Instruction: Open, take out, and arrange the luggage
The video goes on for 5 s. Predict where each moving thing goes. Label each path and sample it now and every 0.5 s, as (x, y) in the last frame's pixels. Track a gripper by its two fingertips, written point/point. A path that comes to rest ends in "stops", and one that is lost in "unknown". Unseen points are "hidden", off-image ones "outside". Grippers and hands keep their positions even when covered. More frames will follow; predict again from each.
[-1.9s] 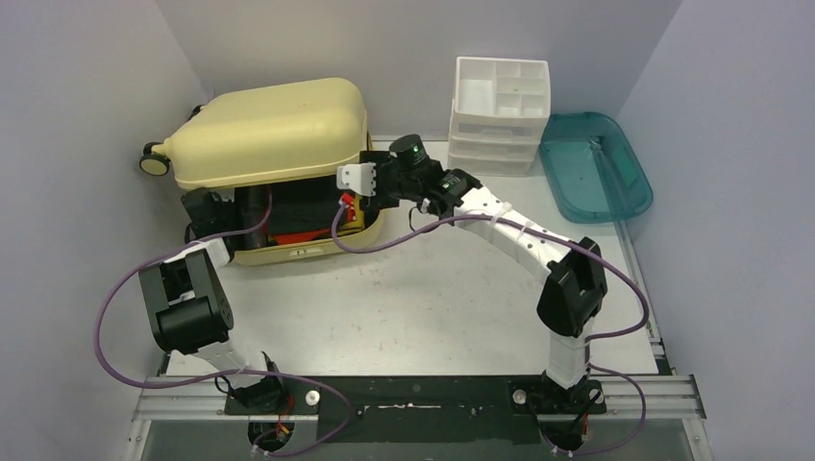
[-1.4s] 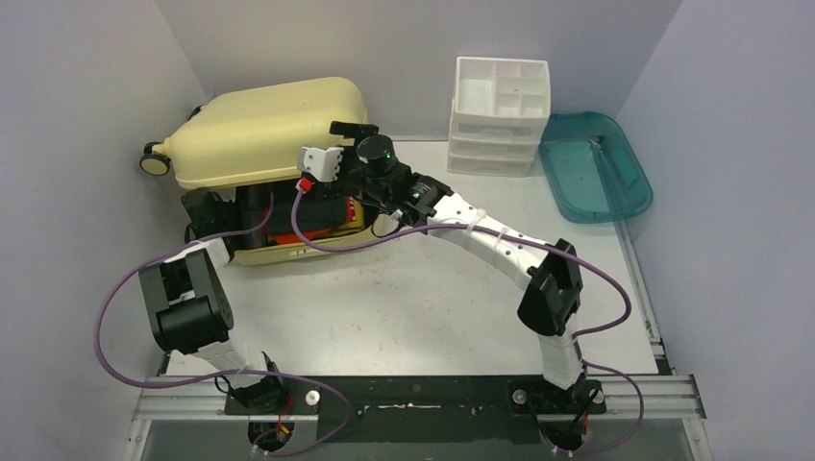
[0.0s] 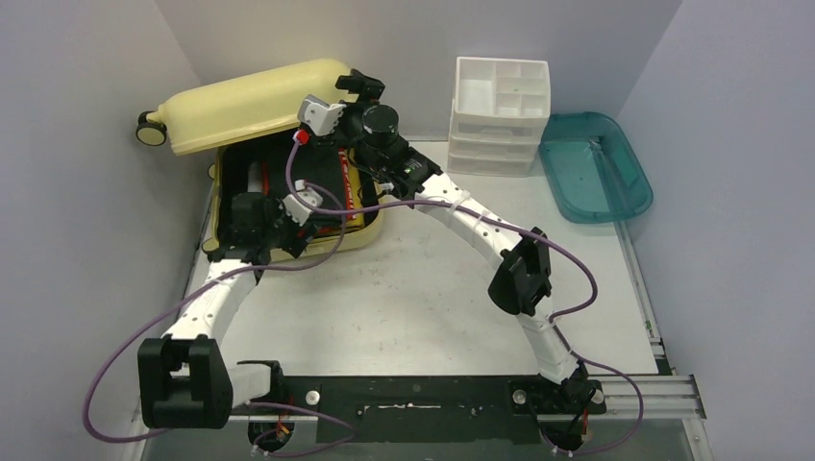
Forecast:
yellow hard-shell suitcase: (275, 159) (275, 159) (275, 159) (275, 160) (275, 160) (275, 159) (275, 153) (276, 149) (276, 148) stops
dark grey dotted cloth: (306, 185) (304, 187) (305, 190) (305, 192) (306, 195) (306, 206) (306, 211) stops
robot's left gripper: (285, 214)/(307, 233) (319, 205)/(338, 227) (326, 199)/(346, 225) (332, 229)/(346, 253) (331, 255)/(331, 256) (328, 278)/(328, 279) (318, 272)/(331, 305) (292, 200)/(318, 230) (247, 121)/(285, 141) (231, 90)/(270, 107) (227, 56)/(266, 73)
robot's right gripper: (335, 108)/(352, 72) (338, 104)/(355, 67) (338, 105)/(356, 68) (338, 105)/(356, 68) (340, 99)/(358, 62) (341, 79)/(361, 44) (355, 66)/(375, 37) (364, 67)/(383, 38) (374, 69)/(393, 39) (368, 119)/(377, 86) (378, 154)/(387, 119)

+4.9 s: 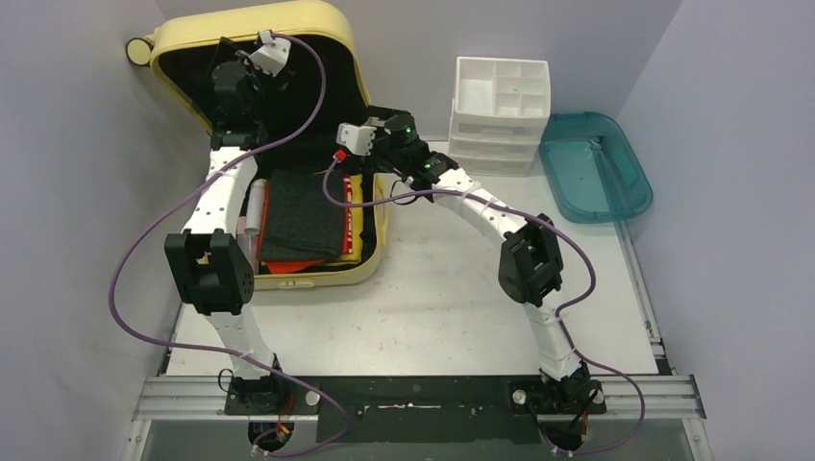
teal plastic tray: (595, 167) (595, 167) (595, 167) (595, 167) (595, 167) (595, 167) (595, 168) (596, 169) (598, 171) (603, 185) (606, 210)
robot's left gripper: (225, 57)/(265, 74) (241, 55)/(278, 73) (260, 102)/(295, 120) (229, 203)/(271, 219) (248, 252)/(288, 269) (254, 254)/(293, 273) stops
robot's right gripper: (376, 150)/(385, 115) (395, 215)/(403, 179) (415, 235)/(425, 199) (474, 231)/(497, 197) (529, 218)/(567, 200) (553, 184)/(587, 175) (550, 206)/(574, 200) (557, 219)/(583, 212) (557, 204)/(580, 198) (562, 222)/(569, 221) (566, 241)/(572, 239)

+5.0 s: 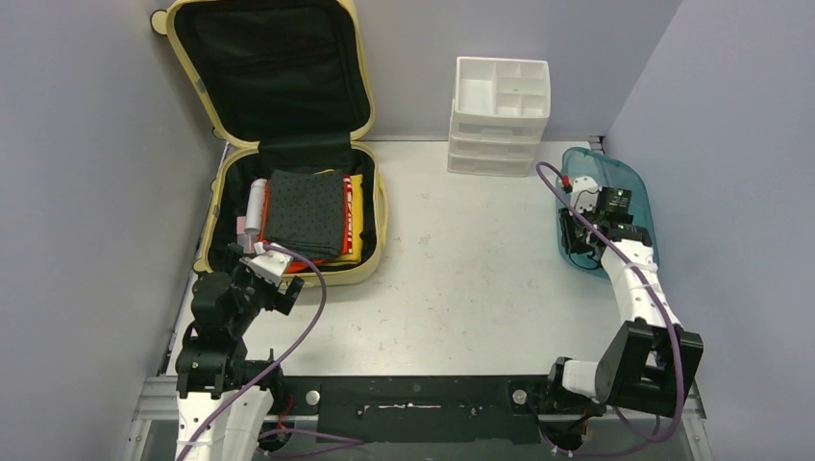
teal plastic tray: (606, 213) (566, 223) (505, 220) (497, 221) (492, 222) (492, 222) (476, 229) (451, 230) (442, 229) stops
robot's right gripper: (566, 242)/(571, 240) (533, 257)/(538, 254) (485, 266)/(489, 262) (436, 260)/(446, 244) (544, 219)/(560, 214) (564, 232)/(578, 226) (535, 245)/(545, 240) (509, 242)/(519, 235) (500, 233)/(514, 225) (493, 208)/(508, 201) (490, 202)/(507, 193)

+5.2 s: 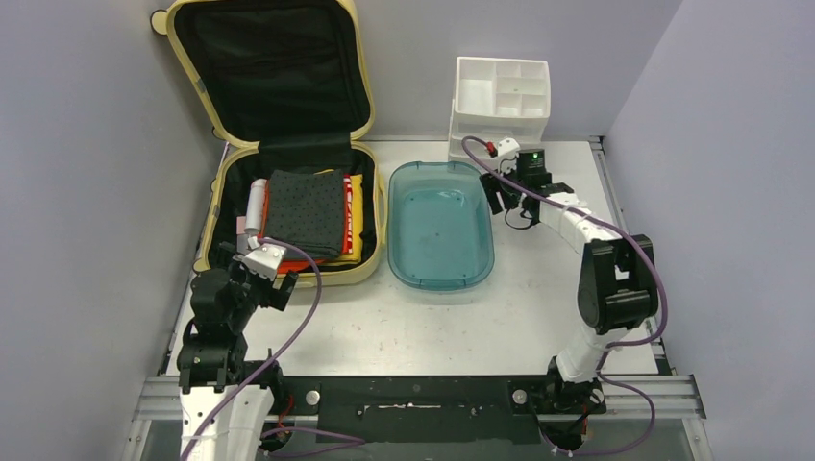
robot's right gripper: (494, 200)/(517, 189) (484, 193)/(512, 172) (487, 223)/(510, 213) (481, 230)/(491, 227) (479, 231)/(485, 230) (475, 231)/(480, 231) (465, 233)/(483, 230) (471, 246)/(483, 242) (472, 241)/(476, 241) (475, 235)/(478, 236) (478, 228)/(481, 229)

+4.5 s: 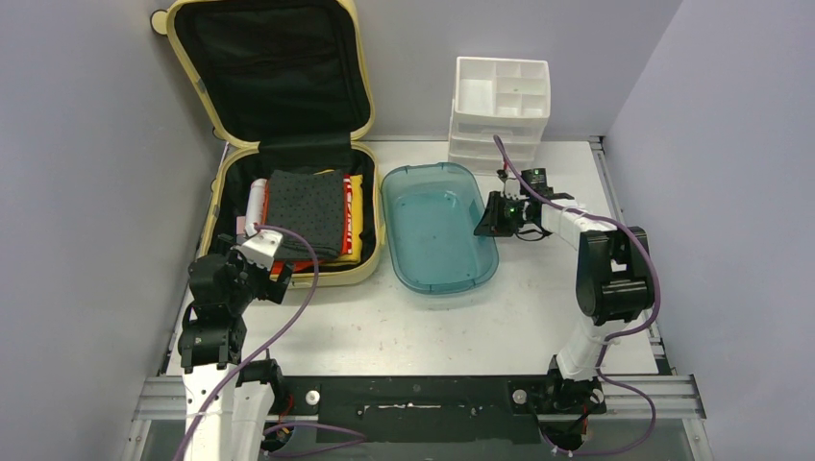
robot's left gripper: (246, 253)/(284, 269) (244, 254)/(283, 269) (244, 254)/(282, 269) (243, 254)/(282, 269) (243, 254)/(282, 269) (247, 247)/(284, 263) (275, 219)/(307, 244) (295, 214)/(322, 242) (320, 227)/(341, 256) (327, 235)/(343, 261) (329, 241)/(338, 257)
robot's right gripper: (477, 233)/(480, 233) (477, 227)/(480, 228) (471, 227)/(474, 228) (462, 218)/(481, 222) (463, 226)/(490, 224) (496, 210)/(527, 200) (523, 205)/(559, 197) (519, 204)/(552, 193) (521, 206)/(551, 195) (520, 212)/(549, 203) (524, 211)/(552, 204)

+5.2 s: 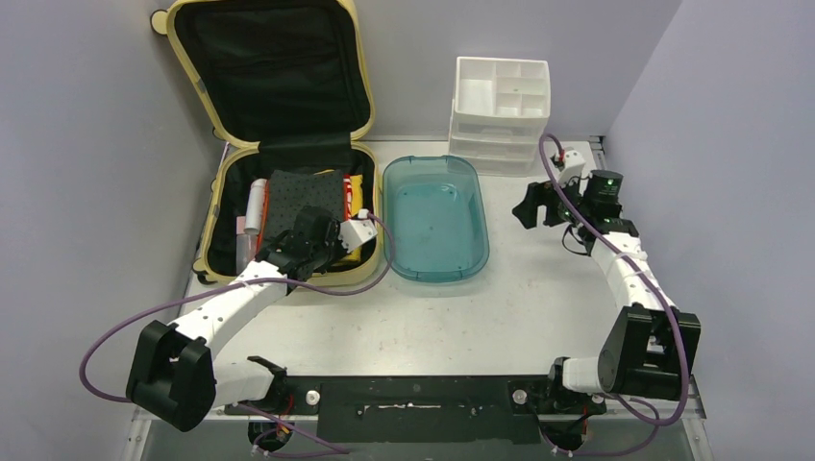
robot's left gripper: (330, 247)/(332, 250) (329, 237)/(336, 246) (330, 233)/(345, 254) (329, 239)/(339, 253) (333, 245)/(333, 245) (326, 231)/(326, 231) (324, 225)/(324, 225) (323, 224)/(324, 225) (325, 229)/(325, 229) (331, 233)/(332, 234) (338, 237)/(338, 238)
robot's right gripper: (514, 210)/(541, 201) (413, 173)/(433, 155) (366, 180)/(383, 172) (341, 194)/(357, 185) (338, 199)/(356, 191) (334, 205)/(350, 200) (325, 211)/(340, 210) (322, 208)/(335, 209) (320, 204)/(336, 208) (319, 213)/(336, 217) (316, 220)/(332, 223)

